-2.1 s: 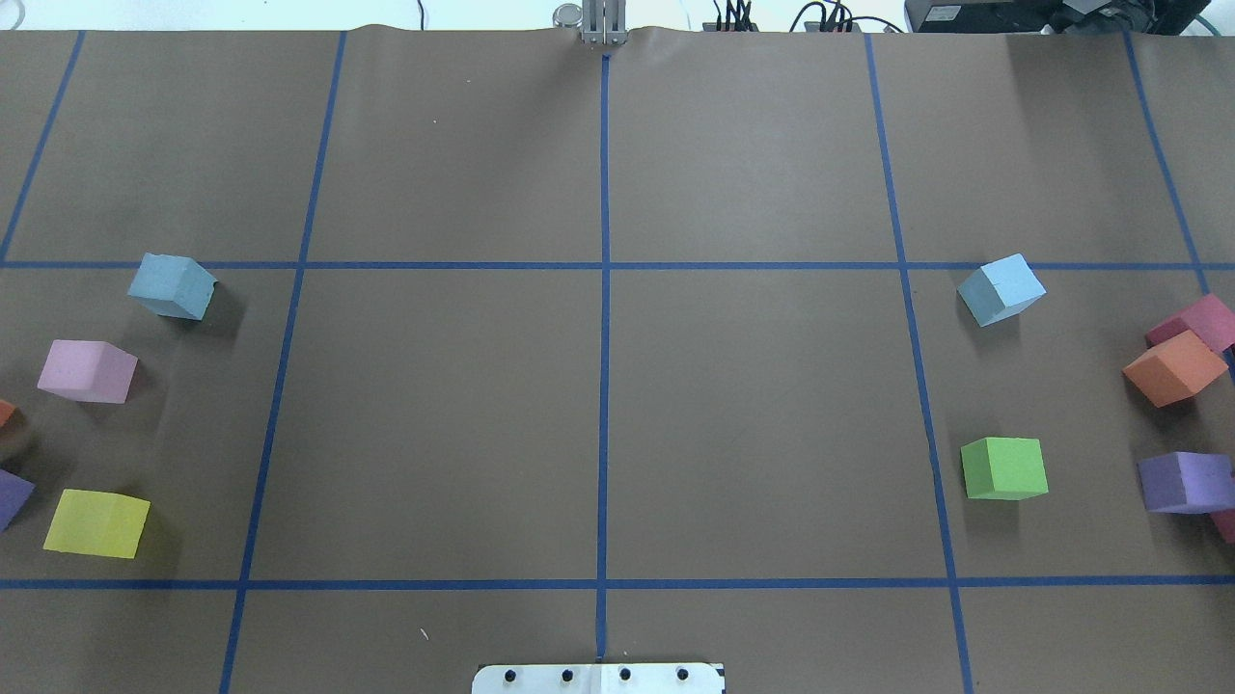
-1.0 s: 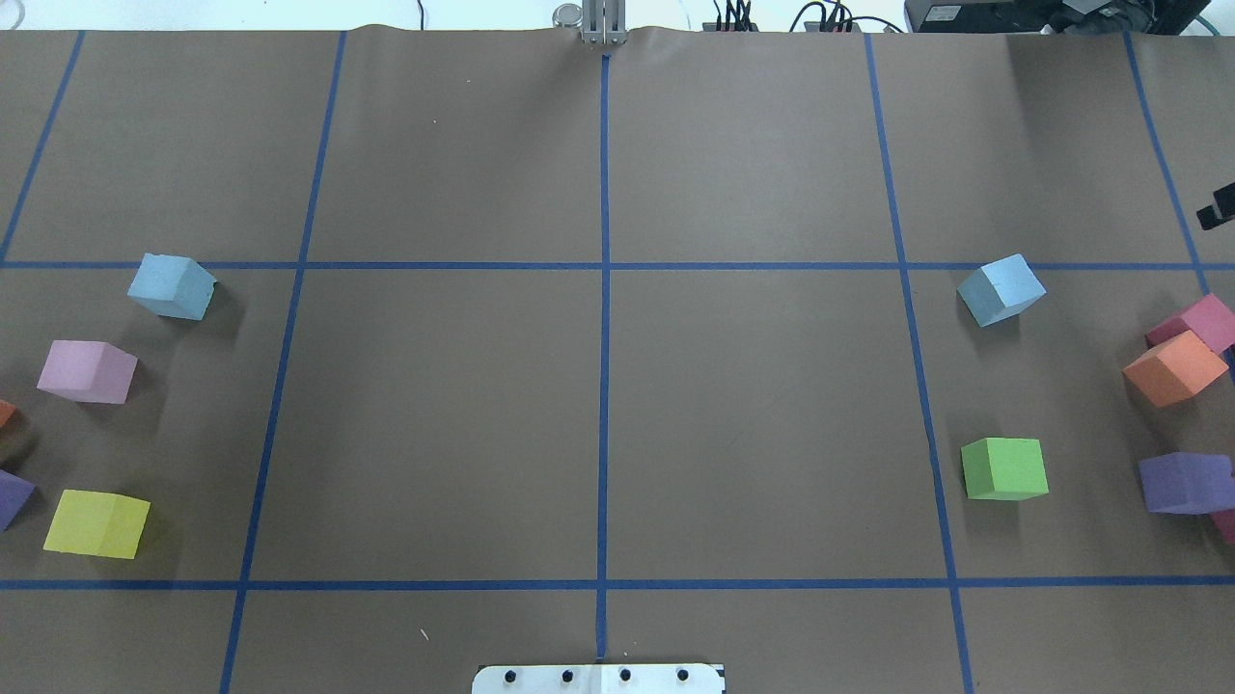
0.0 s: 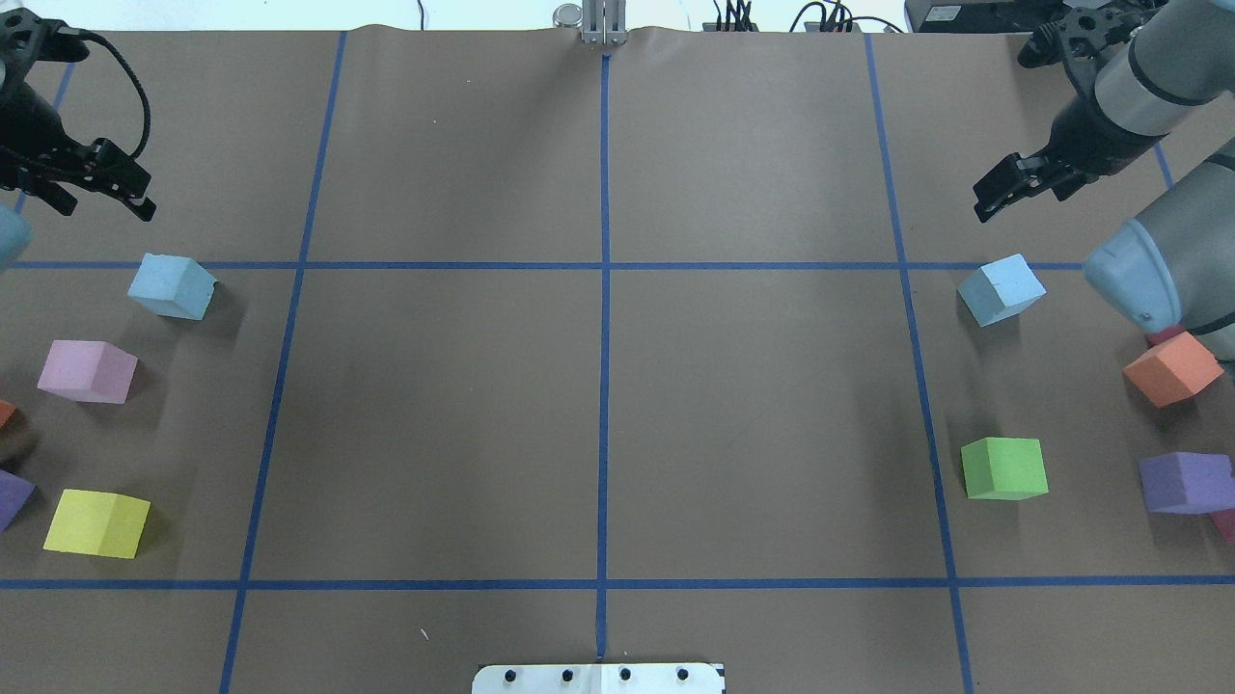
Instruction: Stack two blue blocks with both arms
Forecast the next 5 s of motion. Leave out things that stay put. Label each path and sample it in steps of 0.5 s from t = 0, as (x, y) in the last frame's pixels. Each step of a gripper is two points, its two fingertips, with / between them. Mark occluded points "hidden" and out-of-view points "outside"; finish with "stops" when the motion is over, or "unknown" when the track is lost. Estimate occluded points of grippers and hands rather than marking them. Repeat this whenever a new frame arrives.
light blue block: (1001, 289) (1001, 289) (1001, 289) (1001, 289) (1001, 289) (1001, 289) (1001, 289) (985, 275) (928, 228) (834, 240) (742, 253)
robot's left gripper: (73, 208)/(147, 214) (87, 218)/(156, 224) (99, 231)/(168, 239) (121, 244)/(189, 251) (125, 251)/(192, 258) (124, 253)/(192, 259) (125, 252)/(192, 259) (132, 254)/(198, 262) (130, 265)/(196, 275) (150, 284)/(209, 290) (171, 286)/(209, 290)
robot's right gripper: (980, 216)/(1051, 195) (959, 244)/(1025, 220) (966, 256)/(1026, 231) (977, 270)/(1036, 244) (980, 292)/(1036, 268) (985, 308)/(1037, 285) (988, 308)/(1024, 291) (967, 290)/(1001, 274) (912, 248)/(951, 234) (830, 246)/(871, 237) (722, 263)/(764, 259)

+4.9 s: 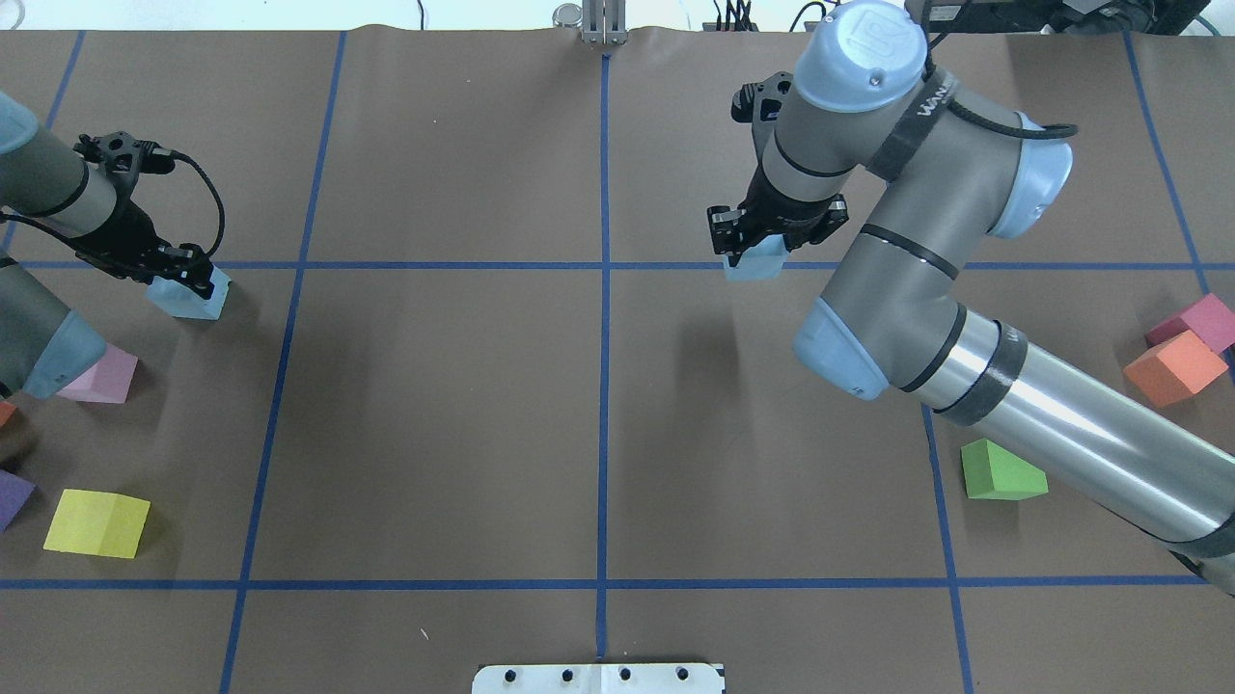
light blue block: (754, 251) (673, 273) (620, 312) (606, 333) (604, 345) stops
light blue block: (189, 287) (201, 269) (237, 234) (274, 220) (372, 235) (442, 257) (548, 289) (580, 309) (594, 320) stops
robot's left gripper: (169, 286)/(208, 290) (179, 269)/(219, 271) (219, 235)/(262, 231) (285, 226)/(328, 217) (354, 238)/(397, 228) (443, 270)/(486, 262) (528, 291)/(571, 285) (565, 308)/(608, 303) (573, 322)/(618, 319) (557, 315)/(630, 309) (540, 284)/(617, 275)
robot's right gripper: (736, 260)/(778, 255) (646, 280)/(688, 278) (601, 321)/(641, 320) (587, 352)/(627, 351) (572, 344)/(639, 342) (608, 276)/(681, 278) (728, 227)/(800, 222) (779, 219)/(849, 205) (786, 217)/(855, 203) (789, 217)/(859, 203) (802, 214)/(872, 201)

